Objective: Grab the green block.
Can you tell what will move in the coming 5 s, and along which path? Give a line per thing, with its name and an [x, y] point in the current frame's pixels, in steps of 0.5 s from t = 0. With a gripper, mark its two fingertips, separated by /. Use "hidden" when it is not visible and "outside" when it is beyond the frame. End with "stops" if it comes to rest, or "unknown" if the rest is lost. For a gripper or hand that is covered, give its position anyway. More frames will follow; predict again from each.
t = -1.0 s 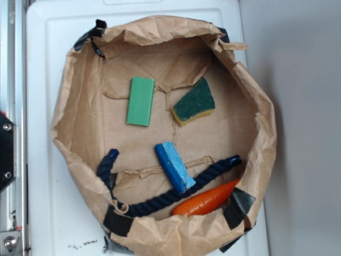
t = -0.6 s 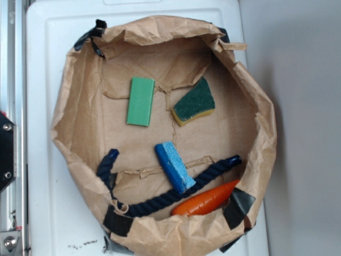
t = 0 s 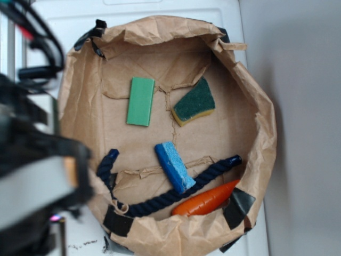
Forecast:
robot's right gripper: [54, 145]/[57, 235] [116, 122]/[149, 189] [112, 110]/[157, 164] [113, 110]/[157, 163] [129, 102]/[172, 141] [121, 108]/[165, 133] [123, 106]/[165, 128] [117, 104]/[160, 124] [117, 99]/[160, 120] [117, 99]/[160, 120] [120, 98]/[162, 118]

